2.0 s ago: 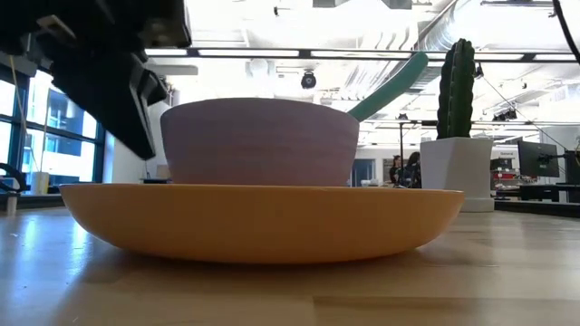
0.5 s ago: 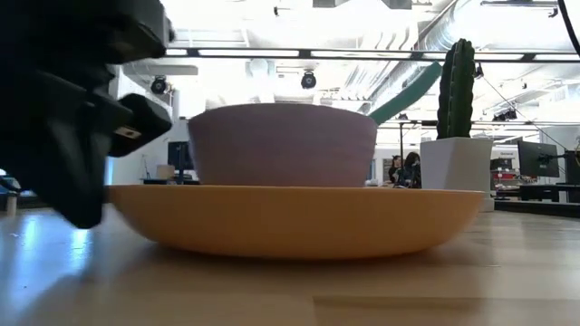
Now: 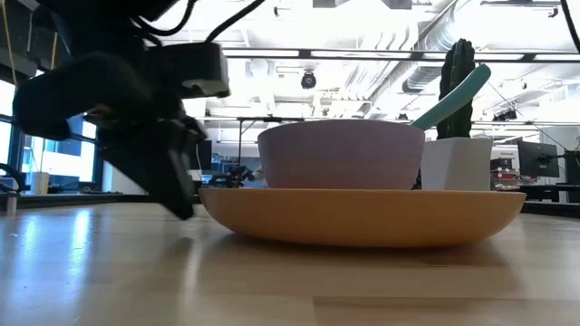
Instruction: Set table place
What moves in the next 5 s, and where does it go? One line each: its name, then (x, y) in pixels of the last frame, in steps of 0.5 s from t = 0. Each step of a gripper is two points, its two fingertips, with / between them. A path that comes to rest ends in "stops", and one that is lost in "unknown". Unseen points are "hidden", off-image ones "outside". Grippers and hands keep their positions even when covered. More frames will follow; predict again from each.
orange plate: (362, 217) (362, 217) (362, 217) (353, 217) (336, 217) (324, 216) stops
pink bowl: (341, 169) (341, 169) (341, 169) (334, 169) (320, 170) (309, 170) stops
teal spoon: (426, 122) (426, 122) (426, 122) (418, 126) (402, 129) (390, 131) stops
robot's left gripper: (189, 219)/(189, 219) (161, 129)/(161, 129) (157, 113)/(157, 113) (143, 100)/(143, 100) (138, 94)/(138, 94) (129, 99)/(129, 99) (70, 106)/(70, 106) outside outside outside outside
robot's right gripper: outside outside outside (509, 223)/(509, 223) (462, 217)/(462, 217) (515, 175)/(516, 175) (496, 31)/(496, 31) outside outside stops

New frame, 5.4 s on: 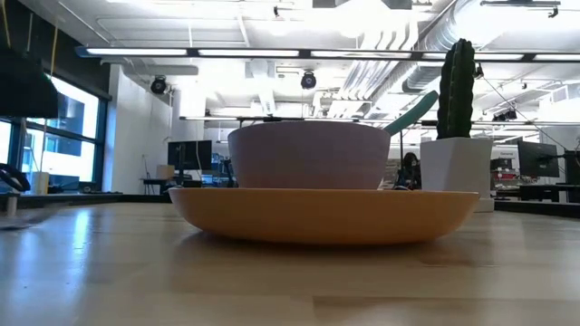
metal fork with orange handle: (11, 223) (62, 221) (65, 221) (65, 221) (65, 221) (70, 220) (90, 217) (133, 215) (136, 218) stops
robot's left gripper: outside (106, 219)/(106, 219) (104, 147)/(110, 147) (45, 194)/(94, 199) (44, 229)/(85, 232) (78, 233)/(79, 233) (119, 216)/(119, 216) (154, 210)/(154, 210) (150, 222)/(150, 222) (142, 219)/(161, 219) (125, 89)/(145, 89)

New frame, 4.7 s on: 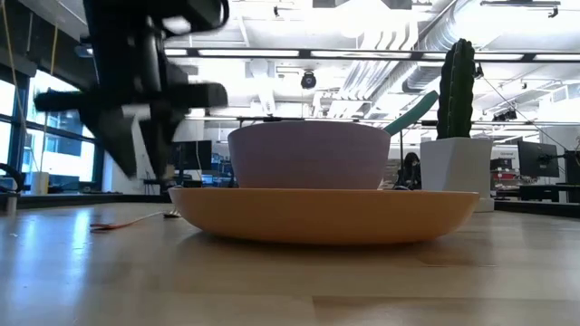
orange plate: (324, 216) (324, 216) (324, 216) (324, 216) (324, 216) (318, 216) (298, 212) stops
pink bowl: (309, 170) (309, 170) (309, 170) (309, 170) (309, 170) (305, 171) (290, 174) stops
teal spoon: (390, 131) (390, 131) (390, 131) (390, 131) (390, 131) (384, 133) (359, 139) stops
robot's left gripper: (138, 181)/(163, 181) (130, 33)/(140, 30) (124, 8)/(125, 8) (124, 6)/(124, 6) (126, 6)/(126, 6) (126, 6)/(126, 6) (125, 6)/(125, 6) (130, 5)/(130, 5) (142, 41)/(142, 41) (191, 57)/(191, 57) (205, 60)/(205, 60)
robot's right gripper: outside (541, 19)/(541, 19) (558, 93)/(558, 93) (448, 190)/(448, 190) (456, 193)/(456, 193) (419, 230)/(419, 230) (376, 226)/(376, 226) (432, 54)/(432, 54) outside outside outside

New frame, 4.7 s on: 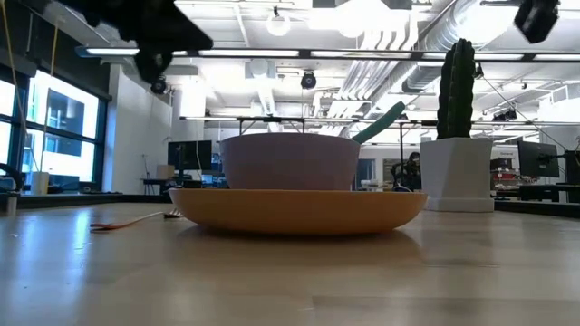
robot's left gripper: (212, 45)/(212, 45) (195, 68)/(195, 68) (177, 59)/(177, 59) (173, 56)/(173, 56) (166, 80)/(166, 80) (162, 91)/(162, 91) (154, 58)/(154, 58) (157, 51)/(157, 51) (155, 69)/(155, 69) (146, 73)/(146, 73) (121, 50)/(121, 50)
robot's right gripper: outside (452, 1)/(452, 1) (432, 25)/(432, 25) (459, 37)/(459, 37) (453, 55)/(453, 55) (454, 80)/(454, 80) (461, 75)/(461, 75) stops

